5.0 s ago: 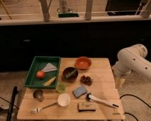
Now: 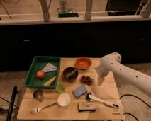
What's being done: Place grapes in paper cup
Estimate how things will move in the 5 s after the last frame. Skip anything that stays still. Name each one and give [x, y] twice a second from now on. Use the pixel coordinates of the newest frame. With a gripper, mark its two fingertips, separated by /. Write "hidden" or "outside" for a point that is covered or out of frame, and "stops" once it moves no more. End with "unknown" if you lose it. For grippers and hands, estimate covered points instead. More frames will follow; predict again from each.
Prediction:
bunch of dark red grapes: [86, 80] [86, 80] [86, 80] [86, 80] [86, 80] [86, 79] [87, 78] [87, 77] [87, 76] [87, 76] [87, 75]
robot's right gripper: [97, 83]/[93, 69] [96, 84]/[92, 70] [95, 84]/[92, 70] [94, 84]/[91, 71] [93, 85]/[89, 71] [89, 84]/[85, 73] [85, 82]/[84, 78] [88, 78]/[87, 77] [90, 75]/[89, 74] [89, 74]/[88, 73] [87, 73]/[86, 72]

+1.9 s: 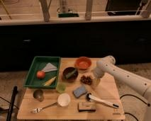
bunch of dark red grapes: [86, 80] [86, 79] [87, 78] [87, 78] [87, 77] [87, 76] [87, 75] [85, 76] [82, 78] [79, 80] [77, 82]
robot's right gripper: [93, 85]/[90, 71] [90, 85]/[86, 72] [86, 82]/[84, 77] [87, 79]/[86, 78] [90, 76]/[89, 75] [89, 74]/[89, 73] [87, 73]/[87, 73] [85, 73]/[84, 72] [82, 74]/[82, 73] [79, 76]/[79, 75] [76, 78]/[75, 77]

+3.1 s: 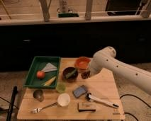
bunch of dark red grapes: [87, 75] [84, 77] [81, 79] [79, 81] [76, 83] [73, 85] [71, 87] [68, 89] [65, 91] [64, 93] [64, 95]
robot's right gripper: [87, 73]/[86, 72] [84, 73]/[84, 73] [81, 75]/[81, 74] [79, 76]/[78, 76] [75, 78]/[74, 78] [71, 81]/[70, 80] [68, 83]/[67, 83] [66, 86]/[65, 85] [64, 88]/[63, 88] [64, 90]/[63, 90] [64, 92]/[63, 91]

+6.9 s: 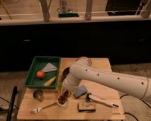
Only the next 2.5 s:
robot's right gripper: [71, 98]/[55, 91] [72, 98]/[55, 90] [72, 98]/[55, 90] [73, 97]/[55, 90] [73, 96]/[56, 89] [74, 94]/[56, 87]

